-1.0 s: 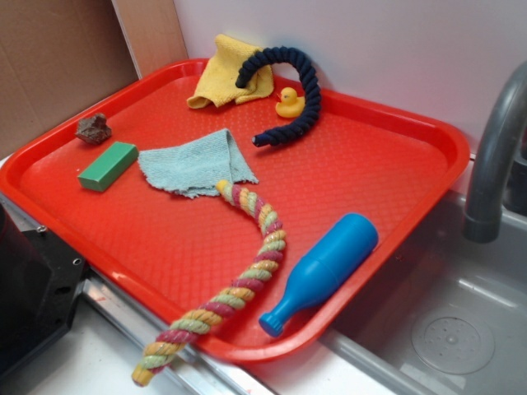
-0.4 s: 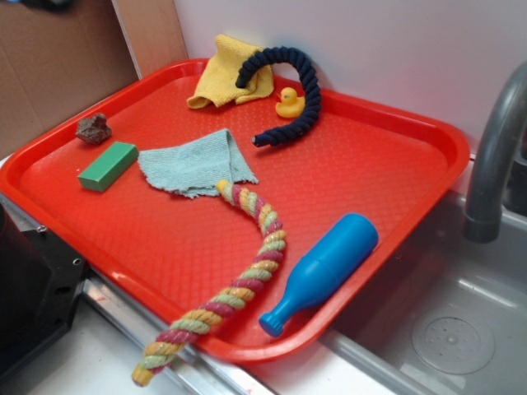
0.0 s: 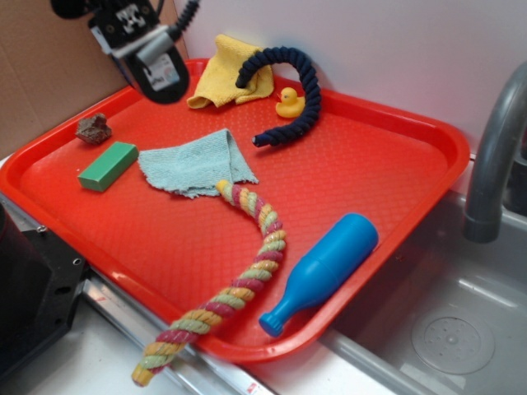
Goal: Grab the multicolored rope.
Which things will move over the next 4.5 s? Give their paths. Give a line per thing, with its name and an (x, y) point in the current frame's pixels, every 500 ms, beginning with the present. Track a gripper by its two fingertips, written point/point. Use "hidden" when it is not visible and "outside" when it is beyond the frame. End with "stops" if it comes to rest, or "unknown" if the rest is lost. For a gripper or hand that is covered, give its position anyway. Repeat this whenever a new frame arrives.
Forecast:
multicolored rope: (244, 286) (244, 286) (244, 286) (244, 286) (244, 286) (244, 286) (244, 286) (241, 292) (214, 255) (176, 159)
blue plastic bottle: (327, 267) (327, 267) (327, 267) (327, 267) (327, 267) (327, 267) (327, 267) (333, 255) (340, 246) (343, 247)
black robot gripper: (169, 100)/(140, 89) (208, 138)/(167, 118) (262, 227)/(209, 179) (267, 280)/(214, 225) (272, 333)/(219, 270) (249, 357)/(200, 292) (247, 356)/(198, 294) (268, 347)/(226, 298) (240, 291)/(209, 261) (210, 173)/(174, 152)

